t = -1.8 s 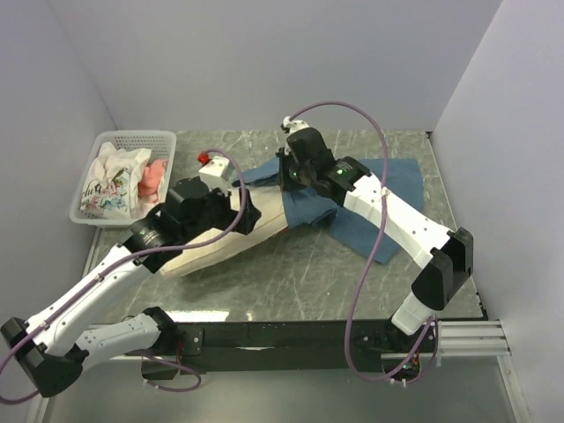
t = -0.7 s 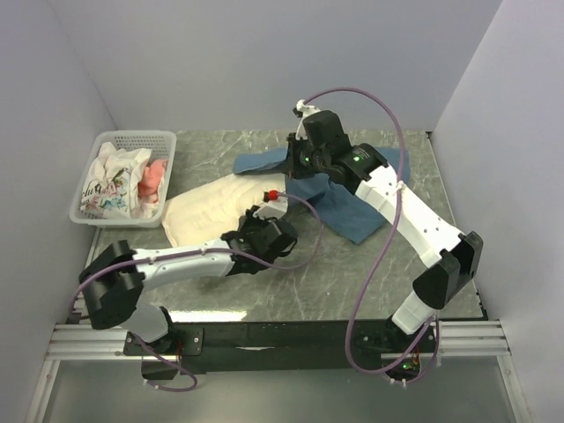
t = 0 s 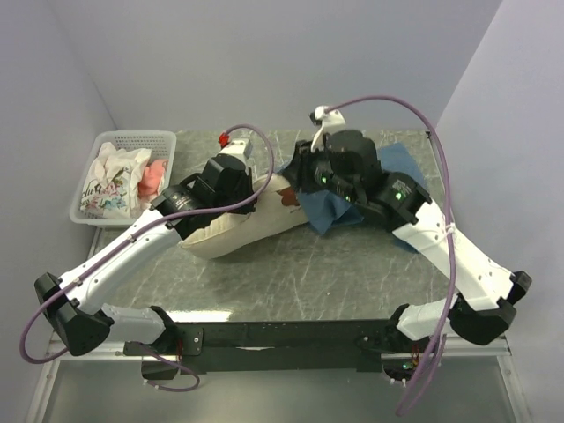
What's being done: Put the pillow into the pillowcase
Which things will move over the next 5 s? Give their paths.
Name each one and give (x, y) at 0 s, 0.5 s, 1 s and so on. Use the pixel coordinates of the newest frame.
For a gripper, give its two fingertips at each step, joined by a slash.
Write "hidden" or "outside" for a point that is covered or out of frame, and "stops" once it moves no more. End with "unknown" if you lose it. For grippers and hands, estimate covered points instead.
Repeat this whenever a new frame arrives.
cream pillow: (249, 212) (251, 210) (252, 206) (255, 197) (262, 187) (257, 194) (247, 195) (251, 196) (254, 196) (277, 209) (294, 235)
blue pillowcase: (363, 191) (362, 187) (358, 185) (341, 186) (322, 178) (317, 185) (317, 186) (316, 184) (314, 180) (338, 192) (359, 219)
robot's left gripper: (255, 198)/(255, 198) (257, 197)/(257, 197) (259, 184)/(259, 184) (259, 173)/(259, 173) (255, 161)/(255, 161) (247, 178)/(248, 177) (200, 165)/(227, 149) (178, 224)/(201, 205) (189, 216)/(209, 204) (220, 190)/(225, 187) (212, 207)/(239, 195)
robot's right gripper: (284, 171)/(293, 168) (300, 205)/(328, 200) (300, 177)/(300, 177) (294, 205)/(294, 205) (296, 171)/(296, 171) (271, 225)/(271, 225) (266, 213)/(266, 213) (290, 206)/(290, 206) (281, 200)/(281, 200) (273, 208)/(273, 208) (283, 205)/(283, 205)

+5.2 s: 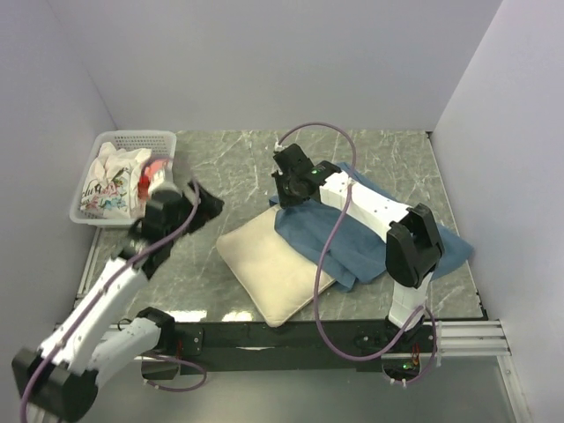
cream pillow: (295, 249) (296, 250) (290, 231) (286, 227) (285, 229) (292, 214) (288, 163) (286, 199) (284, 250) (284, 251) (279, 247)
blue pillowcase: (364, 234) (360, 241) (359, 225) (351, 219) (348, 224) (351, 214) (346, 151) (346, 189) (346, 245) (346, 244) (335, 238)
robot's left gripper: (198, 215)/(223, 200) (239, 287)/(258, 274) (243, 246)/(243, 245) (240, 239)/(240, 239) (240, 238)/(240, 238) (242, 219)/(242, 219) (212, 150)/(212, 150) (229, 247)/(229, 247) (229, 258)/(229, 258) stops
robot's right gripper: (282, 206)/(283, 205) (277, 195)/(296, 192) (304, 245)/(327, 239) (303, 256)/(324, 248) (293, 249)/(293, 249) (274, 231)/(274, 231) (274, 172)/(274, 172) (281, 283)/(287, 280) (258, 215)/(281, 208) (263, 220)/(279, 214) (268, 198)/(268, 198)

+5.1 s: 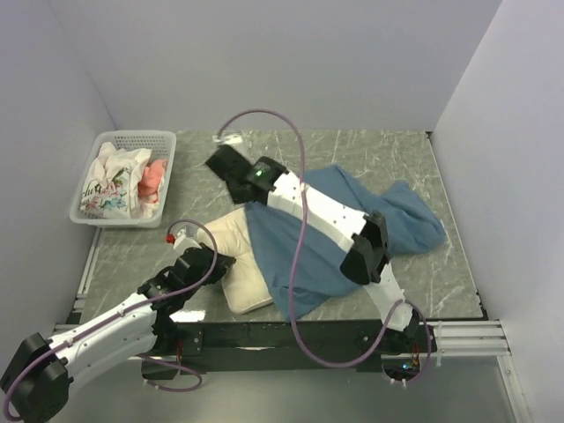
cream pillow: (279, 246) (265, 191) (257, 209) (259, 223) (247, 206) (243, 207) (245, 189) (246, 164) (281, 195) (262, 222) (274, 212)
blue pillowcase: (333, 236) (298, 162) (311, 206) (316, 220) (289, 182) (272, 180) (282, 172) (294, 160) (337, 203) (331, 219) (341, 181)
robot's left gripper: (232, 259)/(233, 259) (231, 231)/(231, 231) (201, 214)/(202, 213) (199, 226)/(199, 226) (207, 241)/(208, 241) (217, 243)/(217, 242) (219, 223)/(219, 223) (222, 164)/(228, 162) (202, 155)/(224, 145) (136, 185)/(141, 162) (156, 191)/(167, 167)
robot's right gripper: (241, 194)/(241, 194) (234, 180)/(234, 180) (258, 221)/(258, 221) (259, 316)/(271, 306) (266, 232)/(291, 222) (255, 228)/(279, 215) (256, 188)/(256, 188) (251, 135)/(251, 135) (288, 119)/(288, 119) (296, 124)/(296, 124) (315, 107)/(315, 107)

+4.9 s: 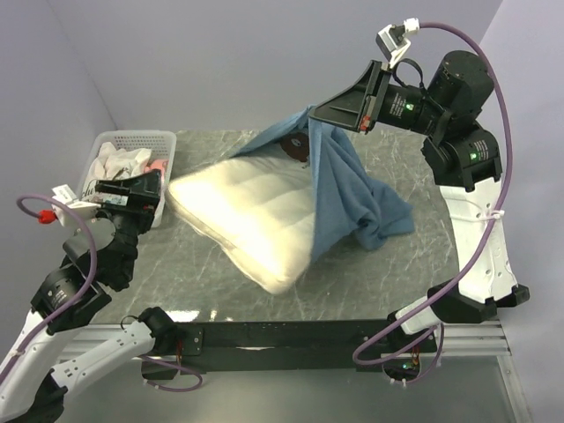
cream pillow: (262, 207) (306, 221) (281, 181) (282, 175) (277, 179) (292, 173) (283, 155) (266, 133) (287, 119) (278, 139) (265, 145)
blue pillowcase: (340, 184) (341, 171) (330, 155) (346, 158) (348, 172) (361, 168) (342, 183) (256, 181) (272, 162) (277, 150) (270, 138)
robot's left gripper: (150, 193)/(159, 169) (174, 168)/(189, 146) (183, 179)/(191, 158) (221, 212)/(228, 195) (253, 205)/(259, 189) (281, 198)/(286, 190) (263, 158)/(263, 158) (225, 90)/(225, 90) (242, 71)/(242, 71) (216, 61)/(216, 61) (176, 42)/(176, 42)
robot's right gripper: (310, 111)/(310, 111) (323, 96)/(323, 96) (322, 78)/(322, 78) (319, 71)/(319, 71) (318, 82)/(318, 82) (321, 83)/(321, 83) (326, 89)/(326, 89) (318, 92)/(318, 92) (348, 73)/(348, 73) (360, 74)/(360, 74) (361, 66)/(361, 66)

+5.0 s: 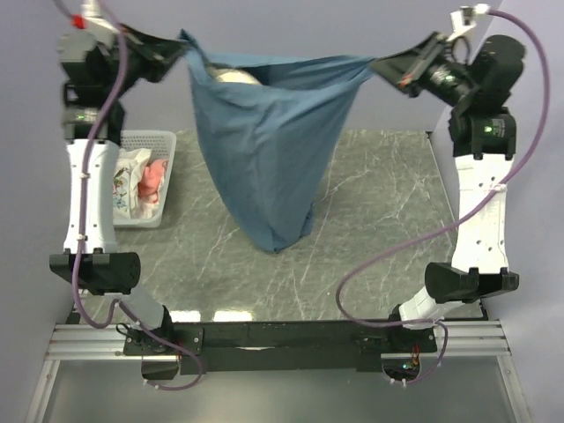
blue pillowcase: (269, 137) (295, 120) (309, 125) (313, 170) (296, 209) (348, 205) (344, 215) (334, 218) (329, 219) stops
robot's left gripper: (188, 44)/(188, 44) (160, 52)/(160, 52) (191, 48)/(191, 48) (188, 90)/(188, 90) (253, 216)/(253, 216) (331, 223)/(331, 223) (264, 269)/(264, 269) (217, 278)/(218, 278) (200, 256)/(208, 248) (228, 250)/(245, 246) (248, 252)/(265, 253)
robot's right gripper: (371, 62)/(371, 62) (358, 33)/(358, 33) (426, 3)/(426, 3) (311, 64)/(311, 64) (269, 209)/(269, 209) (337, 196)/(337, 196) (259, 215)/(259, 215) (254, 238)/(254, 238) (301, 254)/(303, 254) (311, 272)/(314, 272) (310, 272)/(313, 271)

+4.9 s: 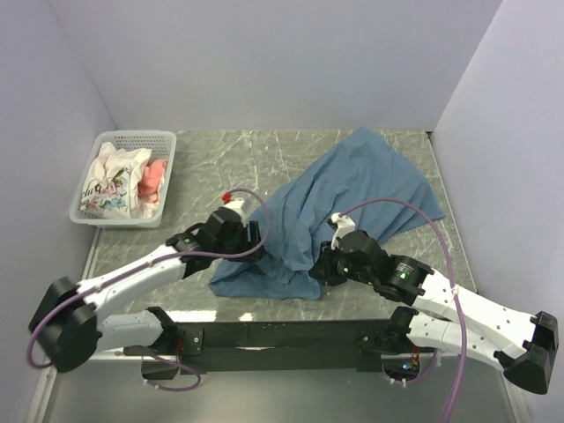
blue pillowcase: (328, 219) (328, 219) (328, 219) (328, 219) (328, 219) (328, 219) (319, 219) (315, 219) stops
robot's left gripper: (247, 251)/(265, 252) (253, 255)/(259, 255) (256, 250)/(256, 250) (252, 248)/(252, 248) (251, 246)/(251, 246) (248, 244)/(248, 244) (191, 205)/(191, 205) (184, 204)/(184, 204) (180, 198)/(180, 198) (173, 193)/(178, 187) (197, 230)/(206, 219)
robot's right gripper: (310, 272)/(312, 271) (309, 272)/(314, 271) (287, 272)/(297, 266) (253, 292)/(260, 286) (252, 284)/(259, 279) (258, 287)/(264, 282) (257, 323)/(257, 323) (257, 347)/(263, 330) (259, 306)/(278, 290) (248, 295)/(263, 284) (259, 295)/(273, 287)

